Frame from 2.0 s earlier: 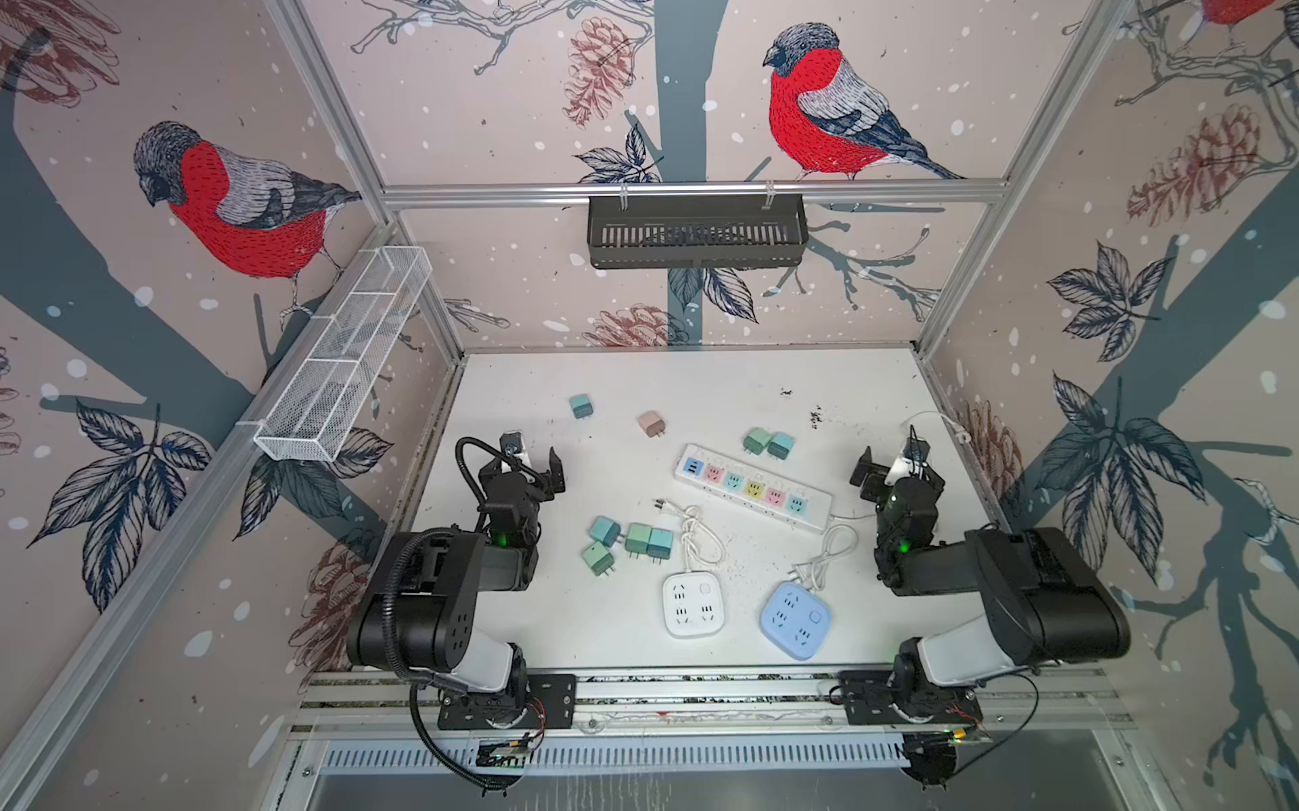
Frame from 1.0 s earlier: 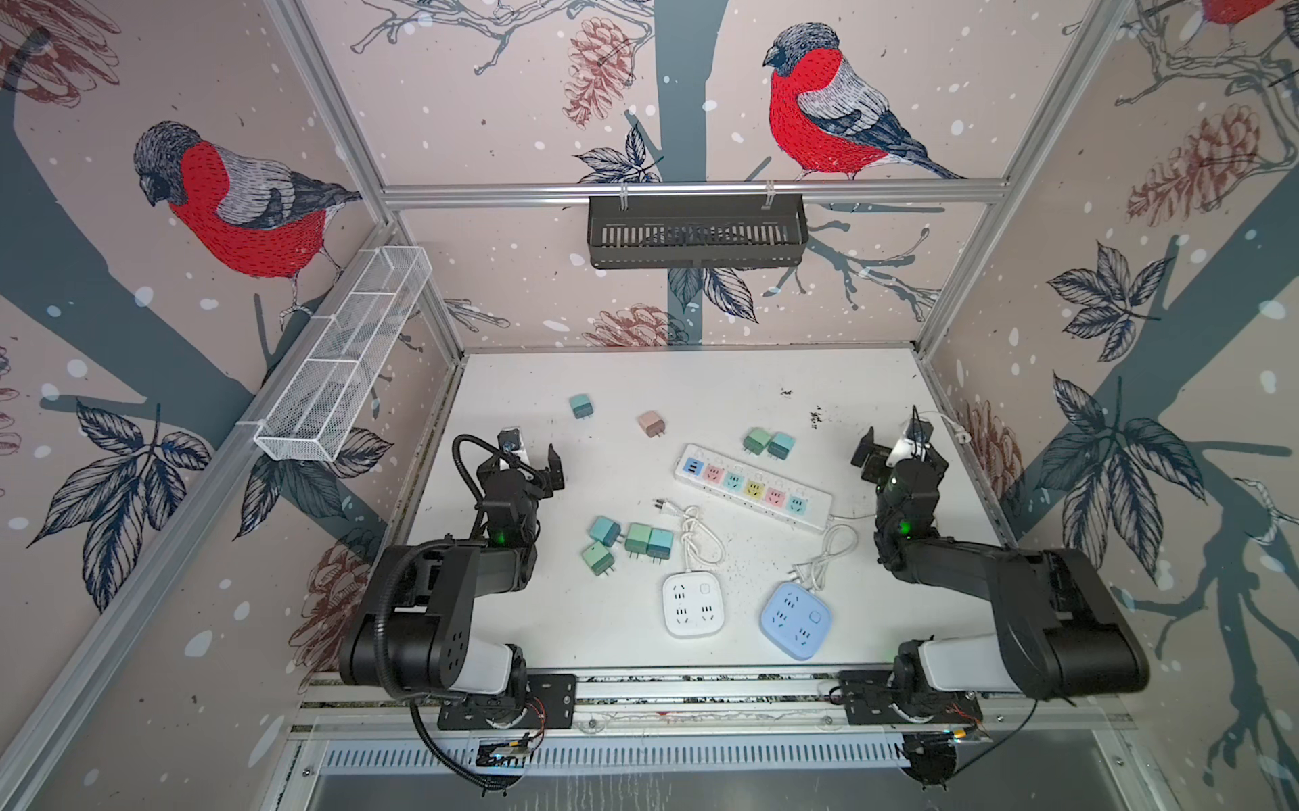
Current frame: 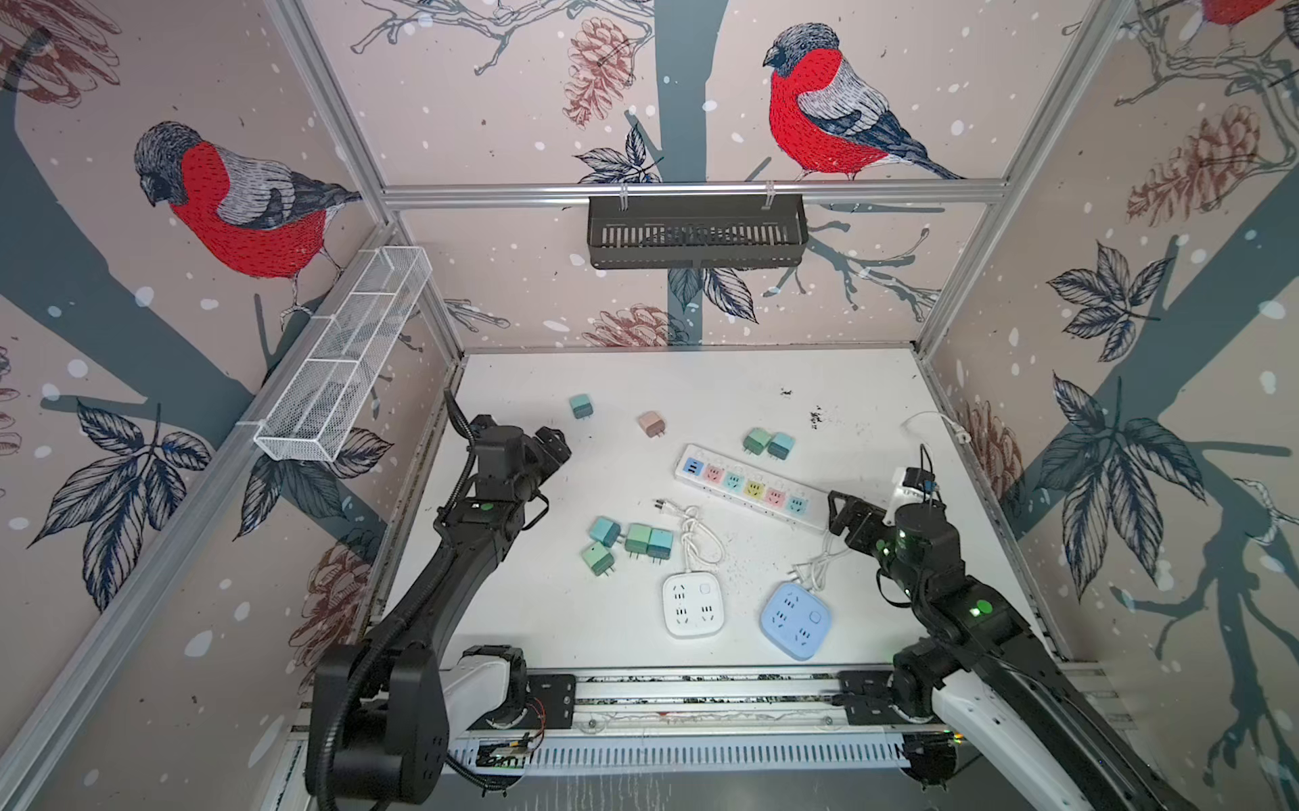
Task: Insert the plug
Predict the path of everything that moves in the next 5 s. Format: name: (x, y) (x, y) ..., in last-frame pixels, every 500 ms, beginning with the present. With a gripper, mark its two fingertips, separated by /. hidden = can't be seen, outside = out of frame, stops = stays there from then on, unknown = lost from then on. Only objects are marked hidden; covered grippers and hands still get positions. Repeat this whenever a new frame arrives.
long white power strip: (753, 487) (753, 487) (753, 487) (753, 487) (752, 486) (749, 484) (745, 483) (732, 476) (717, 468) stops
blue square socket block: (796, 618) (796, 618) (796, 618) (794, 617) (793, 614) (796, 614) (799, 614) (799, 601) (798, 584) stops
robot's left gripper: (530, 462)/(560, 434) (567, 451)/(604, 443) (599, 436)/(639, 438) stops
robot's right gripper: (832, 494)/(872, 512) (806, 544)/(842, 562) (792, 553)/(825, 567) (785, 547)/(815, 558) (804, 545)/(834, 559) (809, 555)/(840, 572) (817, 553)/(826, 557) (799, 522)/(805, 524) (795, 494)/(822, 501) (799, 443)/(826, 455) (778, 437)/(801, 446)

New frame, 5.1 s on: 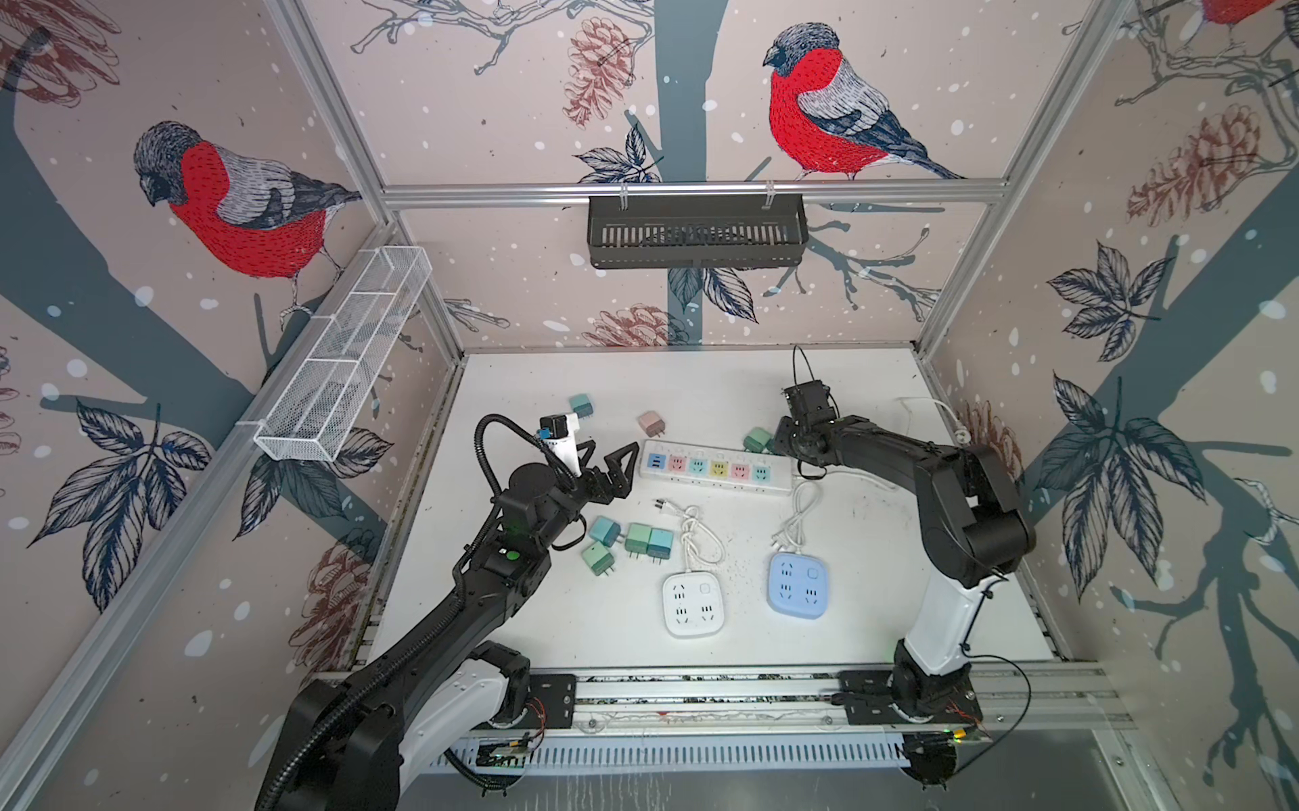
teal plug adapter: (781, 444) (777, 442) hidden (794, 440) (826, 448) (826, 442) hidden hidden hidden (773, 480) (749, 540)
robot's left gripper: (594, 443)/(636, 445) (595, 442)/(637, 444) (596, 441)/(637, 444) (599, 442)/(639, 445) (599, 442)/(640, 445) (600, 441)/(641, 444) (601, 441)/(641, 444) (602, 441)/(642, 444) (596, 434)/(638, 430) (601, 446)/(640, 454) (637, 453)/(661, 471)
robot's right gripper: (778, 437)/(801, 446) (769, 440)/(793, 449) (779, 440)/(804, 448) (796, 438)/(816, 446) (823, 454)/(846, 466) (824, 439)/(851, 453) (824, 444)/(846, 454) (825, 445)/(842, 453) (817, 439)/(829, 443) (765, 487)/(778, 482) (744, 556)/(751, 541)

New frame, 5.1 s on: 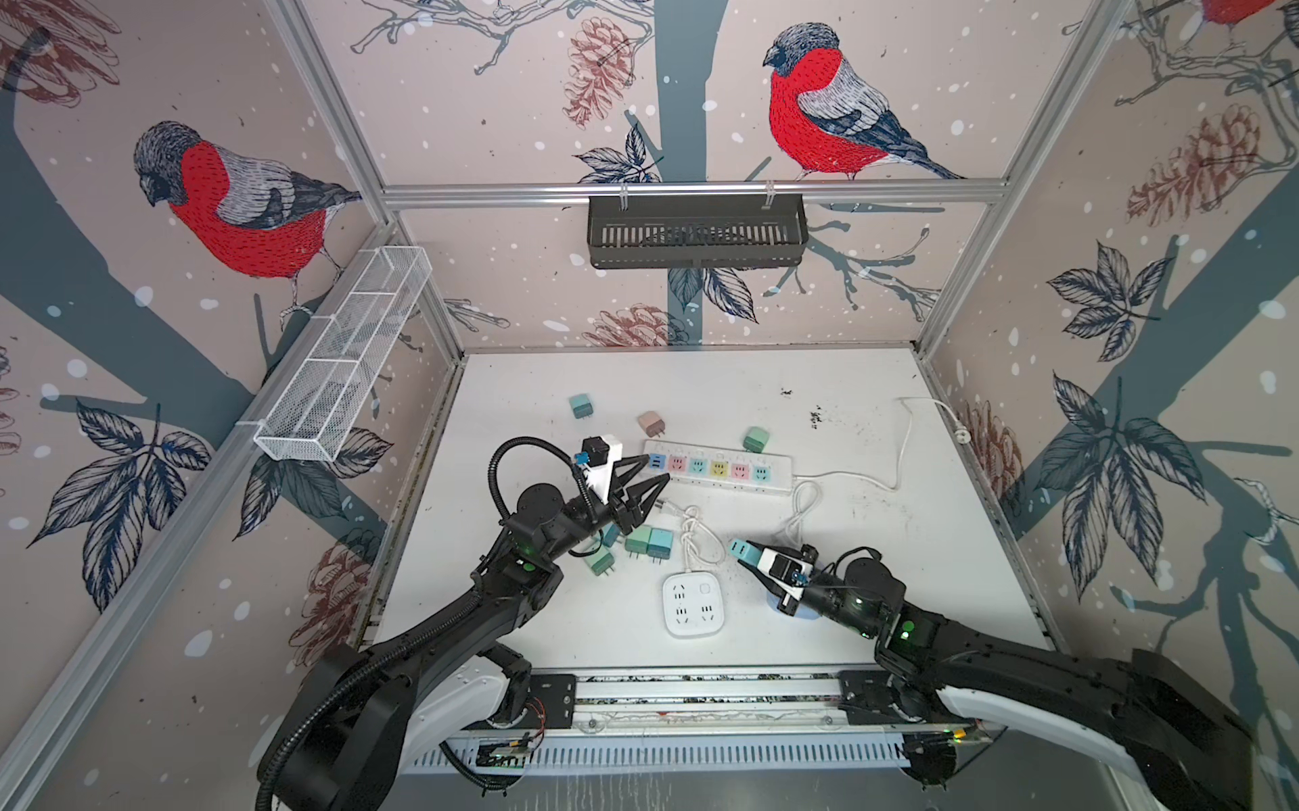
teal plug adapter: (745, 551) (733, 570) (743, 566) (745, 564) (740, 570) (736, 574) (732, 577) (721, 563) (702, 535) hidden hidden
robot's left gripper: (649, 458)/(669, 477) (703, 510)/(712, 541) (721, 536)/(723, 567) (731, 544)/(733, 572) (734, 552)/(734, 577) (736, 564)/(735, 586) (741, 573)/(738, 590) (729, 550)/(730, 568) (702, 512)/(708, 527) (733, 515)/(737, 532) (787, 528)/(788, 546)
robot's right gripper: (740, 561)/(747, 545) (730, 576)/(735, 559) (738, 569)/(744, 553) (737, 572)/(743, 555) (732, 574)/(738, 557) (732, 582)/(737, 565) (732, 586)/(737, 569) (731, 587)/(757, 529) (784, 496)/(833, 475) (830, 480)/(879, 484) (866, 477)/(910, 498)

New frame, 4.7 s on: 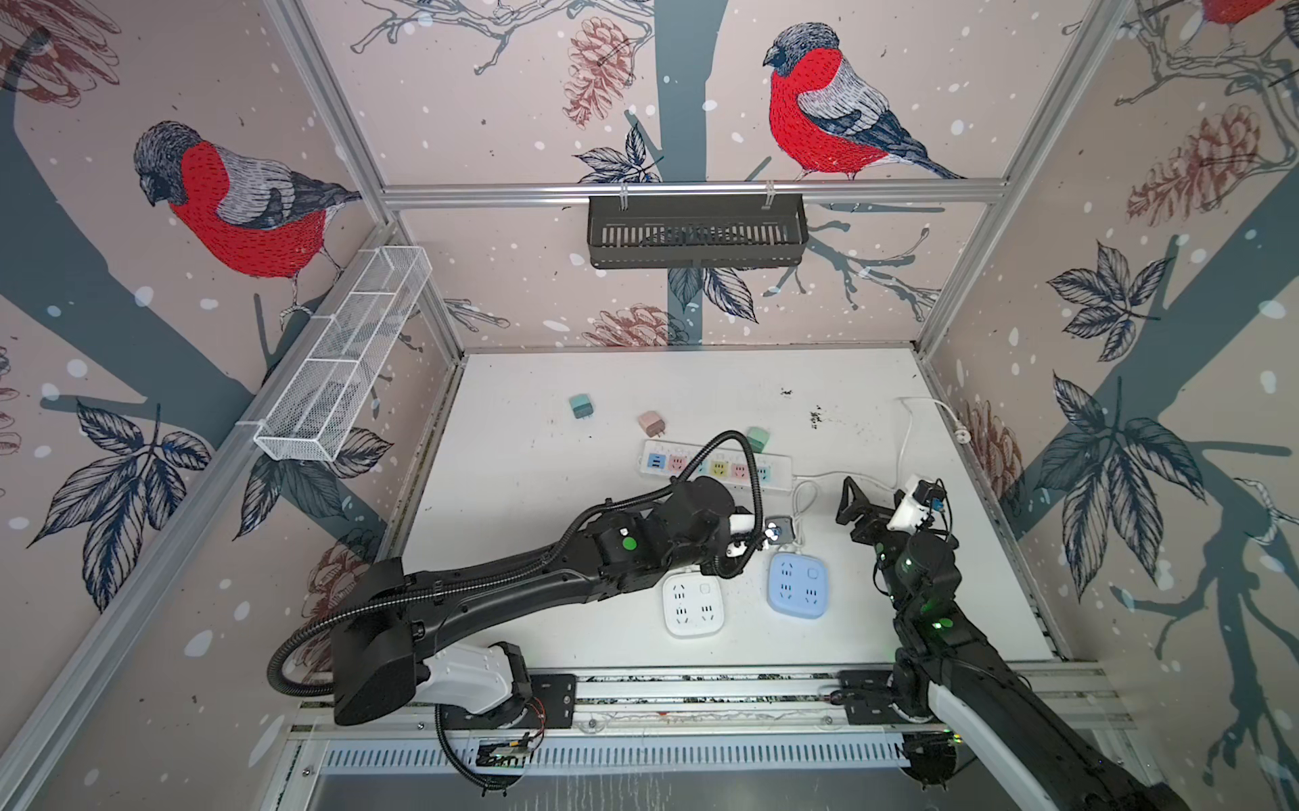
robot's left gripper: (757, 519)/(759, 536) (806, 548)/(806, 566) (822, 581)/(820, 598) (816, 590)/(813, 607) (817, 585)/(814, 601) (817, 583)/(814, 599) (819, 584)/(816, 601) (829, 581)/(828, 598) (797, 572)/(796, 588) (803, 571)/(802, 587) (803, 563)/(801, 590)
robot's right gripper: (847, 480)/(895, 492) (880, 479)/(920, 507) (880, 480)/(918, 513) (879, 481)/(916, 514) (880, 481)/(916, 515) stops

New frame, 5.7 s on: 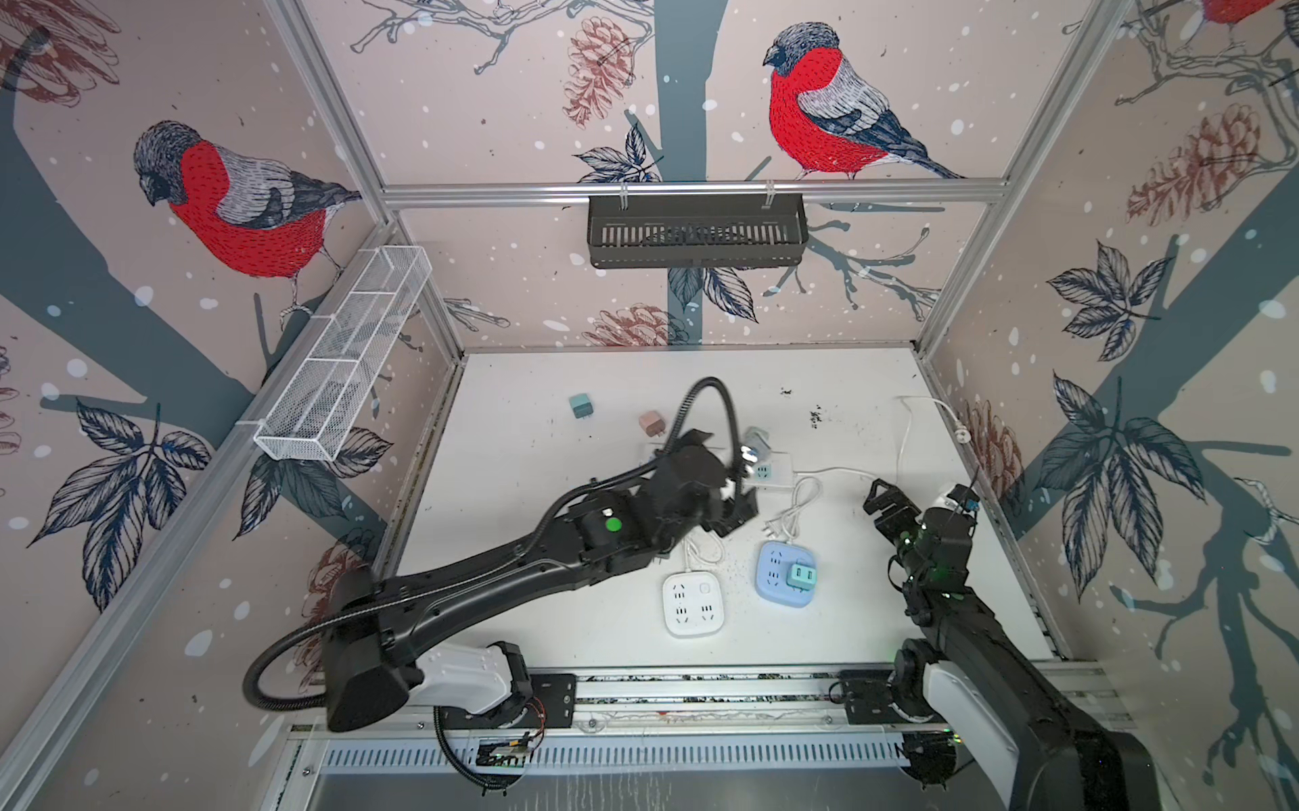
robot's left gripper: (712, 437)/(752, 488) (553, 455)/(608, 445) (529, 455)/(580, 427) (535, 454)/(587, 430) (547, 450)/(599, 429) (552, 447)/(604, 426) (569, 446)/(623, 435) (578, 442)/(631, 433) (577, 444)/(630, 435) (578, 445)/(631, 437) (567, 445)/(621, 435)
robot's right gripper: (877, 482)/(910, 515) (826, 443)/(857, 470) (776, 469)/(805, 482) (749, 439)/(793, 452) (750, 426)/(785, 436) (736, 427)/(770, 437) (732, 430)/(761, 437) (728, 426)/(755, 432) (727, 435)/(753, 439) (735, 432)/(752, 435) (734, 396)/(753, 400)

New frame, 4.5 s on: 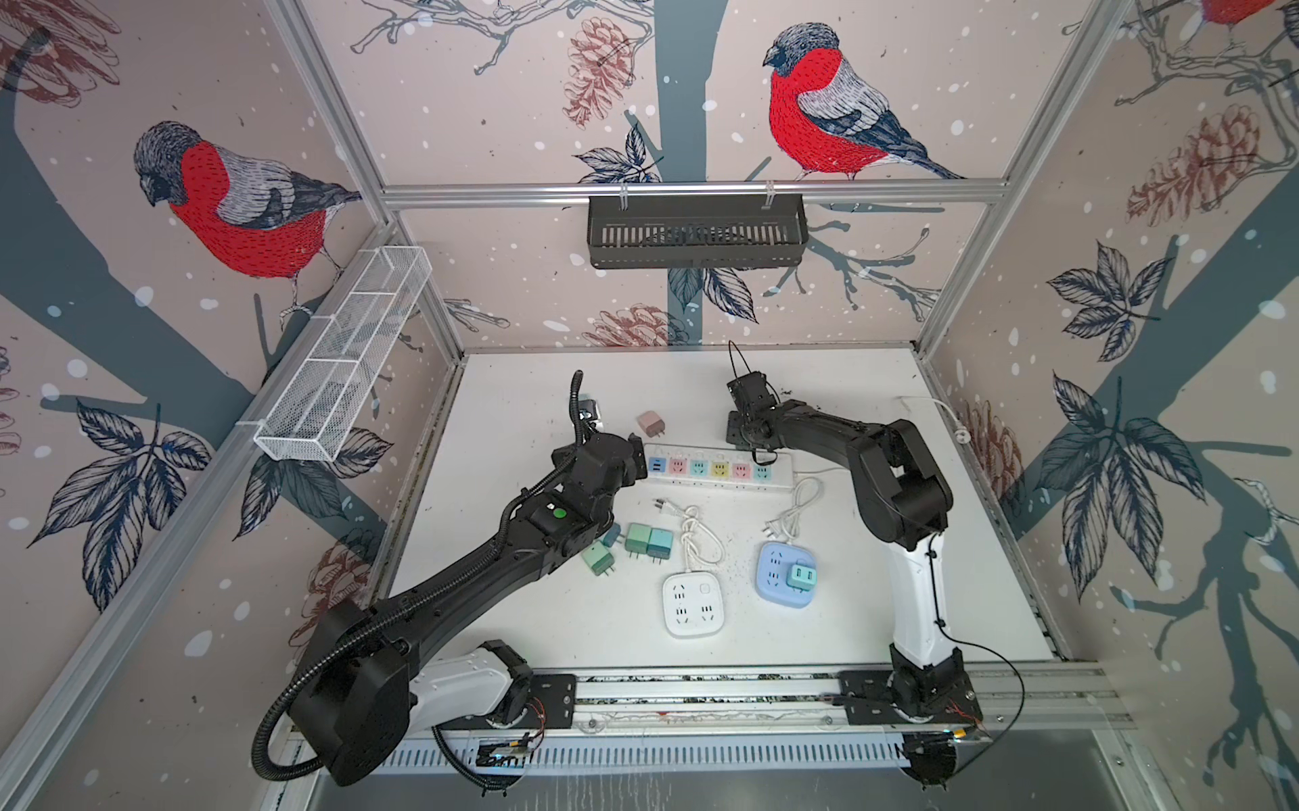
green plug adapter: hidden hidden hidden (739, 495) (754, 511) (765, 527) (769, 529) (767, 529) (766, 526) (728, 502) (689, 485)
robot's left gripper: (578, 445)/(631, 437) (566, 444)/(620, 434) (574, 447)/(627, 448) (616, 445)/(661, 459) (680, 458)/(713, 490) (736, 478)/(759, 515) (758, 503)/(776, 536) (763, 508)/(780, 541) (777, 518)/(784, 529) (745, 500)/(755, 512) (677, 473)/(689, 484)
robot's right gripper: (734, 433)/(752, 435) (735, 394)/(754, 397) (751, 450)/(771, 444) (727, 483)/(745, 468) (740, 510)/(758, 493) (747, 526)/(766, 507) (747, 533)/(765, 512) (746, 532)/(763, 512) (751, 528)/(769, 508) (747, 532)/(790, 484) (778, 499)/(829, 464)

